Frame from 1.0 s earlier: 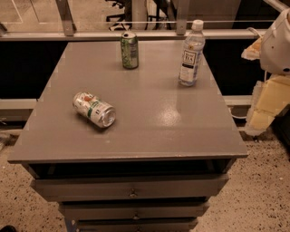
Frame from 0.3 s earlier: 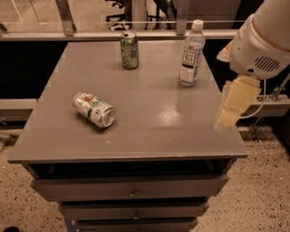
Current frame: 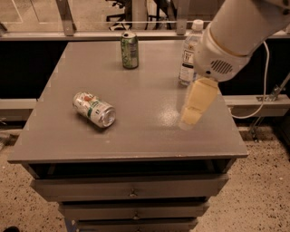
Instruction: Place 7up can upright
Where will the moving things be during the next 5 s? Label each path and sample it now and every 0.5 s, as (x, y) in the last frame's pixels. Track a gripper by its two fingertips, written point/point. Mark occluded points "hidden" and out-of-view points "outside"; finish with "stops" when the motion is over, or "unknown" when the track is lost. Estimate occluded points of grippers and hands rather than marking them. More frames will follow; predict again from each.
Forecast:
white and green 7up can: (94, 110) (94, 110) (94, 110) (94, 110) (94, 110) (95, 108) (96, 104) (91, 96) (82, 86) (89, 79) (100, 78)
robot gripper with yellow fingers: (184, 126)/(198, 59) (141, 120)/(157, 60) (106, 113)/(126, 61) (83, 115)/(107, 67) (71, 119)/(98, 73) (70, 120)/(95, 82) (85, 116)/(99, 97) (78, 106)/(93, 89) (66, 92)/(79, 76) (72, 81)/(83, 68) (84, 79)/(93, 65)

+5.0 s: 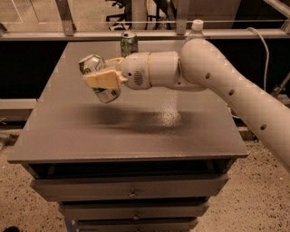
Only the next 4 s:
white and green 7up can: (100, 78) (99, 78) (103, 81) (105, 86) (106, 94) (110, 102) (116, 106) (120, 108) (119, 108)
robot gripper with yellow fingers: (84, 79)/(93, 65) (84, 81)/(93, 65) (89, 84)/(96, 67) (92, 91)/(99, 72) (94, 100)/(100, 79) (98, 108)/(105, 87) (104, 113)/(112, 92) (110, 120)/(121, 92) (117, 133)/(131, 87)

